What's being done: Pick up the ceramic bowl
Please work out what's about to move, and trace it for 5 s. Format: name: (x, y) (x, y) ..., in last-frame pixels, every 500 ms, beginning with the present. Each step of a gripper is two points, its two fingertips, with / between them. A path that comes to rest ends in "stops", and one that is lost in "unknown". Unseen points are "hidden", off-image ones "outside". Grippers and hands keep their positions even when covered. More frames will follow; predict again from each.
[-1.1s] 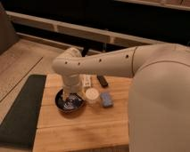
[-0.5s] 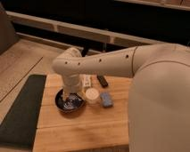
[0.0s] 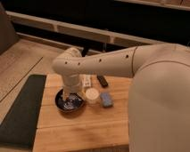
robot's right gripper: (66, 100)/(85, 98) (66, 100)/(85, 98) (66, 100)/(85, 98) (63, 98)/(81, 94) (63, 100)/(81, 97) (64, 110)/(82, 108) (68, 111)/(86, 111) (69, 110)/(86, 109) (76, 107)/(93, 108) (75, 107)/(91, 108) (71, 108)/(87, 108)

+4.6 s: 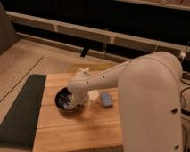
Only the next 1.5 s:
black patterned ceramic bowl: (70, 100) (67, 99) (63, 100) (58, 107)
robot's right gripper: (74, 107)/(90, 108) (71, 108)/(86, 109) (72, 106)/(78, 106) (73, 103)/(74, 103)

